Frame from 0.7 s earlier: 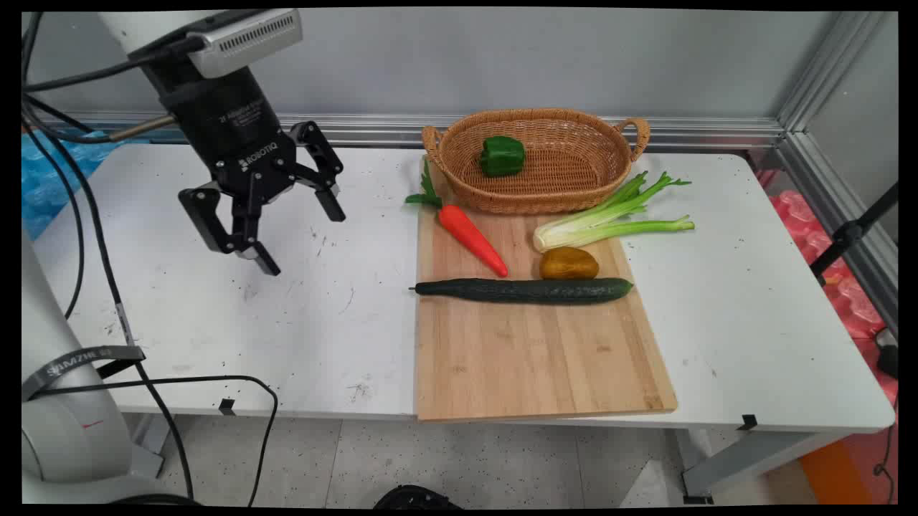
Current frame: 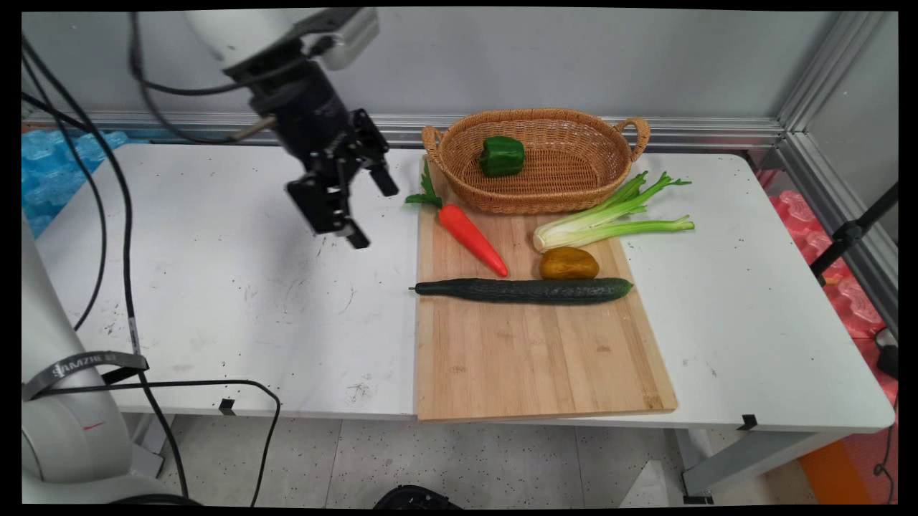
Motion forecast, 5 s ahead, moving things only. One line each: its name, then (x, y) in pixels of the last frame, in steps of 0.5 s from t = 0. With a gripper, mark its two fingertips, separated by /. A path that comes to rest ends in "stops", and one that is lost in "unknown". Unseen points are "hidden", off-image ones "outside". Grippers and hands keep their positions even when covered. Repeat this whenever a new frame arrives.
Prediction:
dark green cucumber: (525, 291) (525, 291) (525, 291) (525, 291) (525, 291) (523, 290) (520, 271) (514, 234) (506, 178) (503, 135) (511, 137)
black two-finger gripper: (361, 245)/(392, 193) (409, 262)/(433, 212) (457, 278)/(474, 231) (500, 297)/(509, 251) (520, 306)/(522, 270) (521, 302)/(522, 279) (516, 282)/(517, 259) (508, 244)/(512, 223) (507, 186)/(507, 167) (516, 141)/(508, 123) (527, 141)/(519, 126)

